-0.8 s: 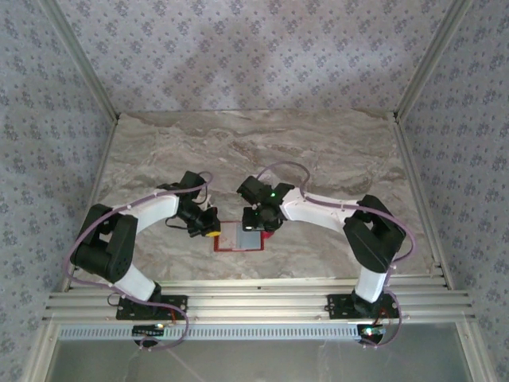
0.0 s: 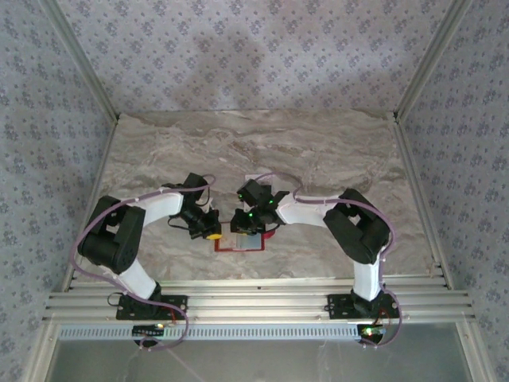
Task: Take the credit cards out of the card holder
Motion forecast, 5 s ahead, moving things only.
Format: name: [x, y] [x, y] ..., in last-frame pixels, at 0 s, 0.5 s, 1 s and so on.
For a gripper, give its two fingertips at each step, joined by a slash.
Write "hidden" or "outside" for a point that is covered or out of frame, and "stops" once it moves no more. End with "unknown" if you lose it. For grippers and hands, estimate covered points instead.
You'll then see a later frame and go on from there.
credit card: [228, 236] [228, 236] [229, 236] [233, 236] [235, 236] [235, 236] [235, 236] [235, 236] [237, 236] [239, 236] [245, 234]
robot's left gripper: [220, 237]/[220, 236] [220, 237]/[220, 236] [219, 237]/[220, 236] [220, 237]/[220, 237] [220, 237]/[221, 236] [230, 236]/[231, 236] [227, 238]/[227, 238] stops
robot's right gripper: [233, 231]/[237, 232] [235, 232]/[239, 233] [235, 232]/[236, 232] [243, 230]/[243, 230] [243, 229]/[243, 229] [242, 230]/[242, 230] [243, 230]/[243, 230] [243, 230]/[243, 230] [246, 229]/[246, 229] [242, 231]/[245, 231] [246, 229]/[247, 229]

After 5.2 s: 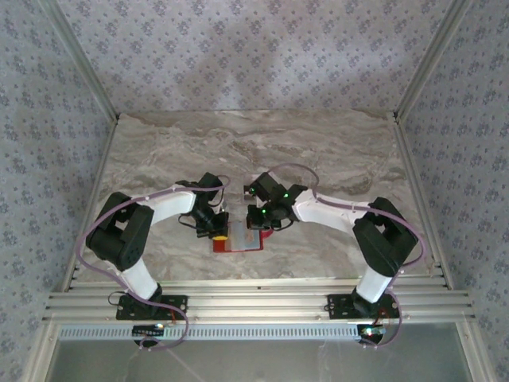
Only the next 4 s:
credit card: [249, 233] [256, 205] [259, 189] [262, 172] [258, 173] [256, 177] stops
robot's left gripper: [224, 238]/[224, 238] [216, 234]/[218, 234] [205, 232]/[209, 231] [200, 235]/[204, 233] [199, 234]/[203, 233] [199, 234]/[203, 233] [185, 224]/[210, 218] [165, 187]/[193, 184] [137, 188]/[165, 184]
robot's right gripper: [250, 226]/[251, 226] [254, 205]/[254, 205] [264, 182]/[264, 182] [260, 173]/[260, 173] [255, 177]/[255, 177] [254, 177]/[254, 171] [265, 175]/[272, 149] [306, 186]/[330, 171] [335, 187]/[362, 185]

